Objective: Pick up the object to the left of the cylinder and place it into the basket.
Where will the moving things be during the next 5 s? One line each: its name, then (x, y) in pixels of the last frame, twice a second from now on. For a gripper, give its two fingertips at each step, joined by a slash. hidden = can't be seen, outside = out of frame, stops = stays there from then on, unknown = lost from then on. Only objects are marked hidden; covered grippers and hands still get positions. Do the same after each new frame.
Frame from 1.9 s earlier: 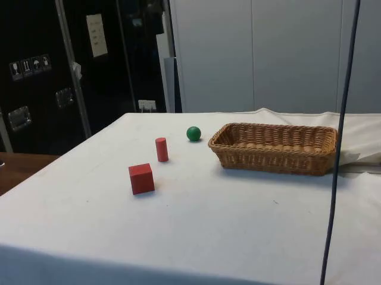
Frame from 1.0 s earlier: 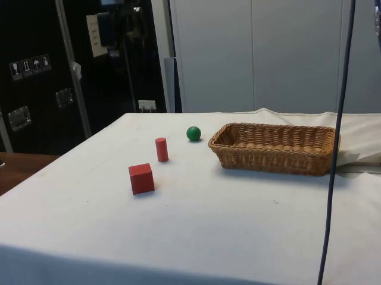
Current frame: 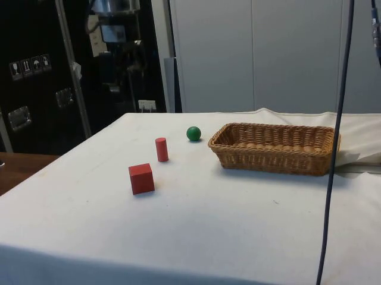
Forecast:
red cube: (142, 179) (142, 179) (142, 179) (142, 179) (142, 179) (142, 179) (142, 179) (142, 179) (142, 179) (142, 176) (146, 164)
robot gripper: (117, 102)/(139, 88) (119, 117)/(138, 104) (120, 131)/(140, 116) (122, 139)/(141, 123) (123, 143)/(140, 127) (125, 154)/(138, 137) (130, 164)/(139, 147) (136, 177)/(140, 159) (141, 185)/(142, 170) (143, 184)/(142, 173) (147, 171)/(146, 162)

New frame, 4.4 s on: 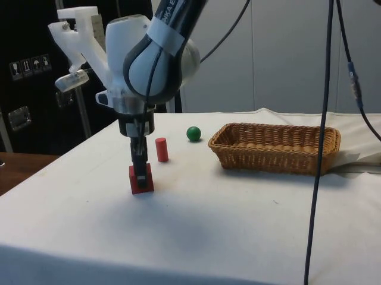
red cube: (141, 179) (145, 167) (149, 155) (154, 143) (161, 127) (173, 118) (185, 117) (199, 119) (215, 120) (232, 123) (245, 127)
robot gripper: (142, 186)/(142, 176) (146, 174)/(146, 164) (151, 162)/(150, 152) (155, 149)/(154, 141) (163, 132)/(161, 124) (176, 123)/(172, 115) (189, 122)/(183, 115) (204, 124)/(195, 117) (221, 124)/(211, 118) (238, 127)/(227, 120) (253, 131)/(240, 123)

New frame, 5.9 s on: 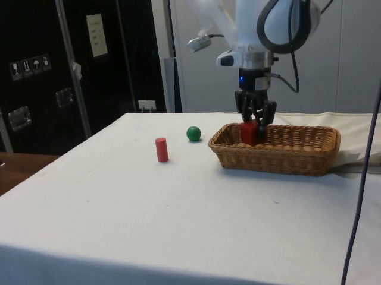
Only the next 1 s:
robot gripper: (262, 137)/(248, 129) (261, 135)/(242, 124) (254, 128)/(233, 116)

